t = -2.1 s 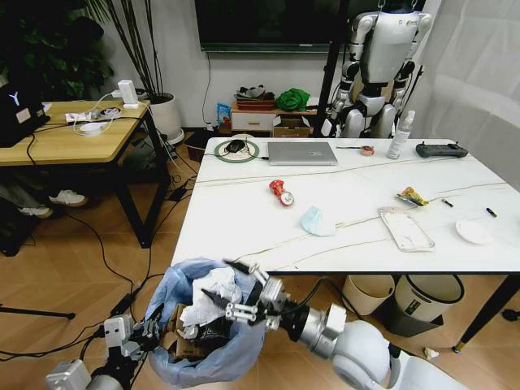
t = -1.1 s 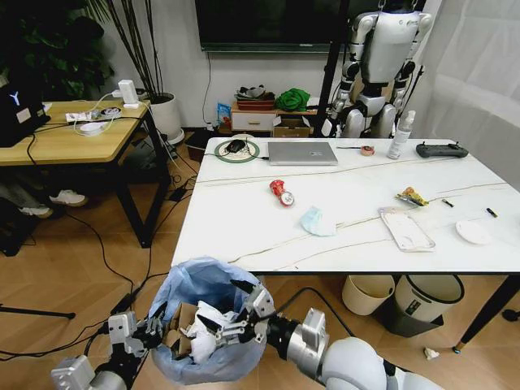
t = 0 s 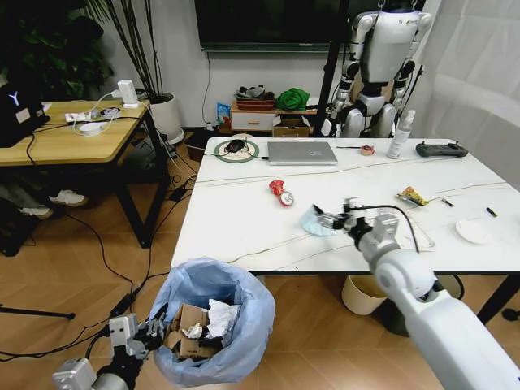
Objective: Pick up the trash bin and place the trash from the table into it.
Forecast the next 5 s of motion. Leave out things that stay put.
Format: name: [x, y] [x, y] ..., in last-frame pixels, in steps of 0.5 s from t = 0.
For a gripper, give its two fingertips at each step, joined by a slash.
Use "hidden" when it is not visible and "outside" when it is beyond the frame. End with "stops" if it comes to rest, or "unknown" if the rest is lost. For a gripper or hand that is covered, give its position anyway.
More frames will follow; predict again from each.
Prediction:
light blue face mask: [318, 222] [318, 222] [316, 222] [302, 212] [243, 231] [212, 277] [218, 305] stops
robot's right gripper: [341, 202]/[314, 208] [331, 217]/[307, 220] [328, 223]/[311, 226] [314, 220]/[310, 221] [266, 221]/[265, 221] [208, 278]/[207, 280] [231, 279]/[216, 301] [268, 213]/[241, 229] [297, 182]/[273, 185] [293, 194]/[271, 197] [294, 197]/[278, 200]

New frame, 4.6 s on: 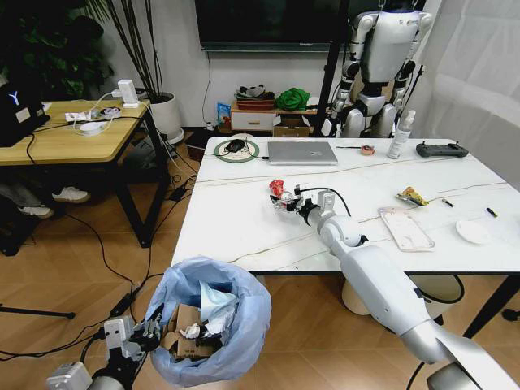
trash bin with blue liner: [209, 322] [209, 322] [209, 321] [209, 321] [209, 320] [214, 319] [229, 321] [238, 328] [244, 332] [247, 333] [249, 334]
crumpled white tissue: [218, 319] [218, 319] [218, 319] [217, 319] [217, 318] [226, 318] [240, 320] [248, 328] [254, 333] [256, 335] [258, 336]
light blue face mask: [216, 302] [216, 302] [216, 302] [217, 302] [217, 301] [224, 300] [238, 302] [246, 309] [252, 314] [255, 316] [257, 317]
crushed red soda can: [281, 193] [282, 192] [257, 194] [213, 211] [179, 273] [206, 301] [220, 303] [229, 310] [236, 315] [238, 318] [240, 319]
clear flat plastic tray: [406, 229] [406, 229] [406, 229] [406, 229] [406, 229] [406, 229] [406, 229] [404, 230] [393, 230] [372, 229] [353, 229]
round white plastic lid: [473, 232] [473, 232] [473, 232] [473, 232] [473, 232] [473, 232] [473, 232] [470, 232] [460, 232] [438, 232] [419, 232]
yellow snack wrapper: [412, 197] [412, 197] [412, 197] [412, 197] [412, 197] [412, 197] [412, 197] [409, 197] [400, 197] [381, 197] [364, 197]
robot's left gripper: [159, 309]/[160, 309] [160, 309]/[160, 309] [160, 309]/[160, 309] [161, 309]/[161, 309] [160, 307]/[160, 307] [164, 306]/[165, 306] [179, 304]/[179, 304] [193, 316]/[193, 316] [198, 316]/[199, 316] stops
robot's right gripper: [294, 194]/[272, 198] [294, 198]/[279, 200] [291, 192]/[281, 194] [234, 212]/[224, 221] [199, 269]/[185, 293] [254, 218]/[229, 243] [370, 221]/[342, 229] [393, 262]/[363, 266] stops

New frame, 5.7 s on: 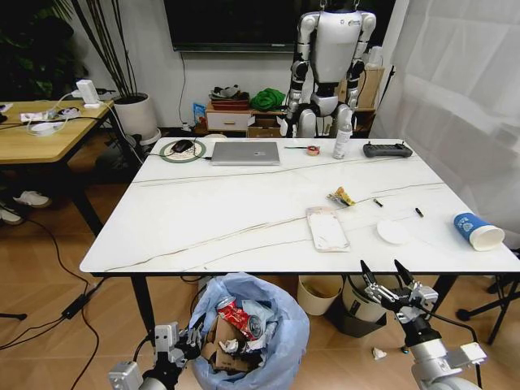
trash bin with blue liner: [249, 334] [245, 334] [239, 333] [230, 331] [226, 329] [227, 328] [228, 327] [229, 327] [227, 326] [224, 325] [225, 323]
crumpled white tissue: [258, 336] [254, 336] [248, 335] [239, 332] [236, 331] [237, 330] [238, 329] [239, 329] [237, 328] [233, 327] hidden
light blue face mask: [257, 317] [253, 317] [247, 316] [238, 312] [235, 311] [236, 309] [237, 309] [238, 309] [236, 307] [233, 305] [234, 302]
crushed red soda can: [240, 319] [236, 319] [230, 317] [221, 314] [218, 312] [219, 311] [220, 310] [221, 309] [220, 308] [219, 306] [219, 303]
clear flat plastic tray: [327, 229] [320, 229] [316, 229] [315, 229] [315, 229] [314, 229] [311, 227] [305, 216] [262, 229] [219, 274] [212, 298]
round white plastic lid: [393, 232] [386, 232] [381, 232] stops
yellow snack wrapper: [341, 197] [335, 197] [330, 197] stops
robot's left gripper: [202, 318]/[202, 318] [201, 319]/[201, 319] [192, 321]/[192, 321] [178, 316]/[178, 316] [179, 316]/[179, 316] [179, 315]/[180, 315] [180, 315]/[180, 315] [181, 314]/[182, 314] [181, 313]/[181, 313] [179, 311]/[179, 311] [178, 309]/[178, 309]
robot's right gripper: [392, 263]/[364, 265] [386, 253]/[356, 258] [366, 218]/[335, 227] [331, 226]/[305, 239] [331, 232]/[306, 244] [327, 235]/[312, 243] [320, 241]/[318, 242] [317, 227]/[317, 227] [287, 234]/[287, 234] [241, 284]/[241, 285] [227, 305]/[227, 305]

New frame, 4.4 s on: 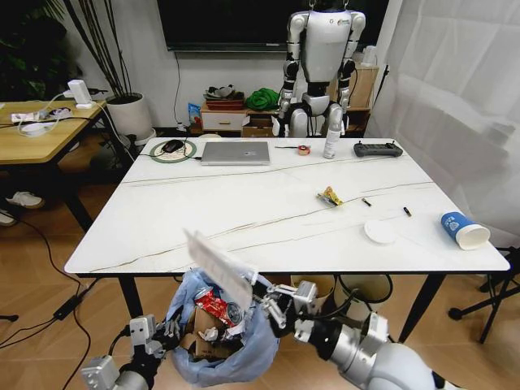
clear flat plastic tray: [220, 269] [213, 293] [209, 315] [210, 326] stops
round white plastic lid: [380, 232] [380, 232] [380, 232] [380, 232] [380, 232] [380, 232] [377, 230] [374, 228] [333, 222] [266, 267] [241, 298]
robot's right gripper: [248, 280]/[248, 280] [227, 300]/[227, 301] [233, 308]/[226, 318] [269, 242]/[246, 263] [354, 205]/[325, 212] [370, 225]/[343, 230] [375, 228]/[353, 231] [368, 231]/[362, 232] [334, 216]/[334, 216] [239, 260]/[239, 261] [238, 291]/[234, 297]

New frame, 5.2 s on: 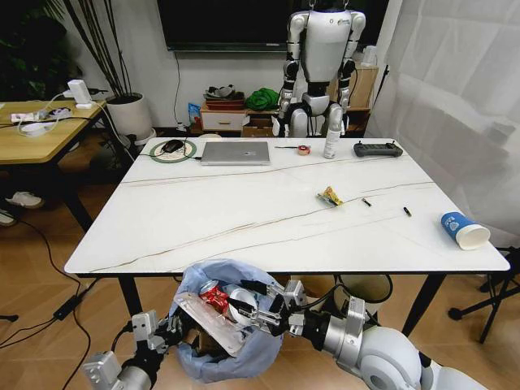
trash bin with blue liner: [228, 321] [230, 321] [229, 321] [228, 323] [227, 323] [227, 323] [227, 323] [227, 321] [228, 320] [231, 320] [241, 327]
clear flat plastic tray: [211, 324] [211, 324] [210, 323] [209, 325] [209, 325] [209, 325] [208, 325] [208, 324] [210, 323] [212, 323] [222, 330]
round white plastic lid: [242, 307] [241, 310] [241, 310] [240, 312] [240, 312] [240, 312] [239, 312] [239, 311] [241, 310] [244, 310] [253, 320]
yellow snack wrapper: [330, 197] [330, 197] [330, 197] [330, 197] [330, 196] [320, 196] [271, 200] [225, 242] [216, 277] [228, 292] [239, 300]
robot's left gripper: [182, 307]/[182, 307] [182, 307]/[182, 307] [181, 307]/[181, 307] [180, 309]/[180, 309] [180, 309]/[180, 309] [180, 309]/[180, 309] [179, 309]/[179, 309] [178, 307]/[178, 307] [180, 305]/[180, 305] [183, 307]/[183, 307] [193, 310]/[193, 310]
robot's right gripper: [241, 288]/[232, 301] [276, 223]/[251, 242] [349, 199]/[324, 207] [349, 200]/[326, 205] [342, 202]/[329, 205] [334, 204]/[334, 204] [314, 195]/[314, 195] [219, 275]/[219, 275] [236, 278]/[229, 289] [312, 208]/[287, 223] [405, 249]/[372, 253]

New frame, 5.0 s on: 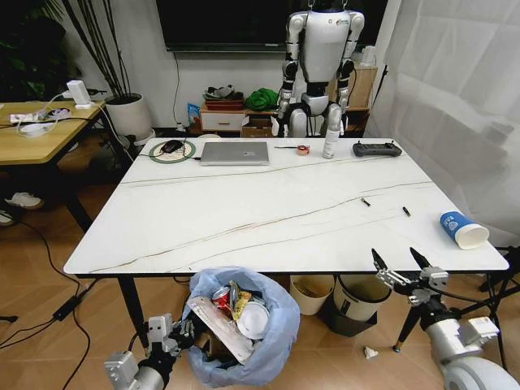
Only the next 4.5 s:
trash bin with blue liner: [241, 327] [249, 335] [252, 335] [253, 336] [253, 336] [253, 336] [253, 336] [252, 336] [249, 335] [246, 333]
crushed red soda can: [230, 305] [238, 313] [240, 314] [241, 314] [241, 314] [241, 314] [241, 314] [240, 314] [236, 313] [233, 312]
clear flat plastic tray: [222, 330] [230, 338] [232, 339] [233, 339] [233, 339] [233, 339] [233, 339] [232, 339] [229, 338] [226, 336]
round white plastic lid: [253, 320] [262, 330] [264, 331] [265, 331] [265, 331] [265, 331] [265, 331] [264, 330] [260, 328] [258, 326]
yellow snack wrapper: [239, 300] [248, 308] [251, 309] [252, 309] [252, 309] [252, 309] [252, 309] [250, 309] [246, 308] [243, 306]
robot's left gripper: [193, 310]/[193, 310] [203, 317]/[203, 317] [204, 317]/[205, 317] [206, 317]/[206, 317] [206, 317]/[206, 317] [206, 317]/[206, 317] [206, 317]/[206, 317] [206, 317]/[206, 317] [202, 318]/[202, 318] [197, 317]/[198, 317]
robot's right gripper: [405, 249]/[372, 253] [419, 264]/[386, 261] [418, 266]/[386, 264] [419, 265]/[387, 262] [420, 264]/[388, 261] [418, 262]/[387, 260] [417, 262]/[386, 260] [414, 252]/[383, 251] [403, 243]/[372, 242] [391, 236]/[367, 235]

